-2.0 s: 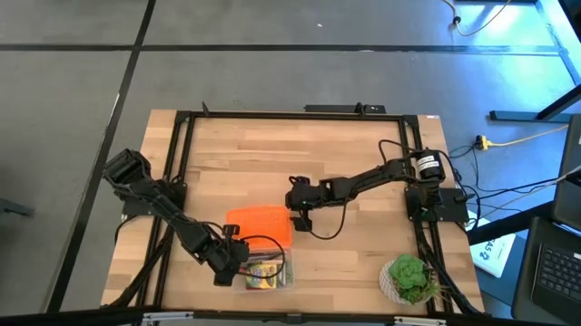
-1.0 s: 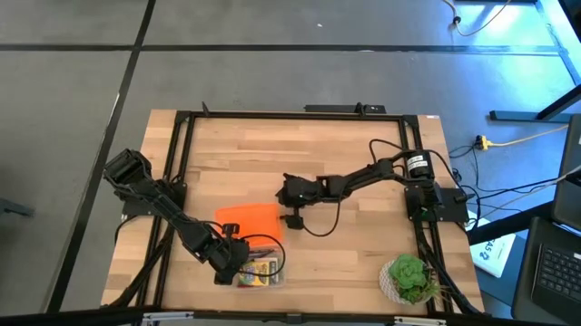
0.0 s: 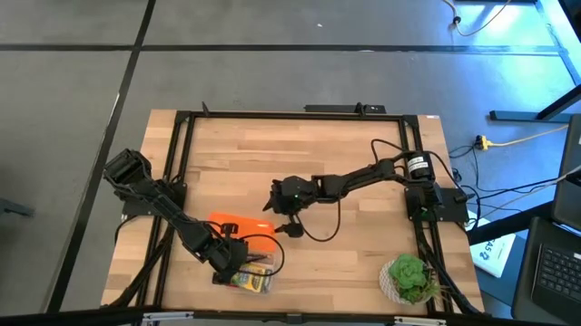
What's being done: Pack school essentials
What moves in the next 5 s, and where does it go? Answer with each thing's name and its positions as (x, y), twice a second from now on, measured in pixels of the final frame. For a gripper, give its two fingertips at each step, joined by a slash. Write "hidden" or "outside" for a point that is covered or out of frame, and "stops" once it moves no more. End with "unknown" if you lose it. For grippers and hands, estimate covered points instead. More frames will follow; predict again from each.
plastic box with orange lid: (242, 255) (240, 255) (240, 254) (241, 254) (235, 243) (234, 243) (233, 243) (232, 245) (231, 248) (241, 239) (254, 228)
robot's left gripper: (238, 254)/(237, 261) (236, 254)/(236, 261) (234, 249)/(233, 256) (232, 247)/(232, 255) (228, 243)/(227, 251) (226, 245)/(225, 253) (219, 246)/(218, 254) (218, 242)/(217, 250) (220, 241)/(219, 249) (222, 248)/(222, 255) (238, 236)/(240, 243)
robot's right gripper: (271, 233)/(264, 211) (269, 233)/(262, 212) (269, 233)/(262, 211) (269, 233)/(261, 211) (269, 233)/(261, 211) (266, 233)/(258, 210) (258, 237)/(250, 213) (254, 245)/(247, 219) (255, 242)/(250, 217) (257, 241)/(253, 215) (268, 237)/(264, 212)

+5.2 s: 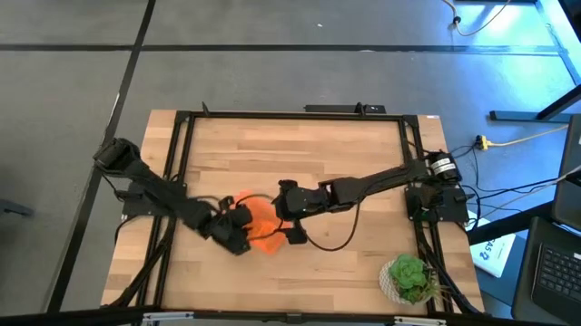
plastic box with orange lid: (259, 224) (267, 202) stops
robot's left gripper: (247, 222)/(249, 228) (261, 198)/(264, 204) (264, 191)/(267, 199) (232, 170)/(233, 172) (201, 158)/(201, 158) (189, 158)/(189, 158) (190, 156)/(190, 156) (200, 162)/(200, 162) (212, 169)/(212, 169) (224, 179)/(224, 179) (225, 176)/(225, 176)
robot's right gripper: (274, 231)/(271, 205) (277, 217)/(278, 191) (278, 219)/(278, 192) (293, 212)/(292, 183) (302, 205)/(304, 177) (329, 193)/(334, 169) (356, 186)/(358, 165) (369, 180)/(370, 161) (368, 182)/(370, 164) stops

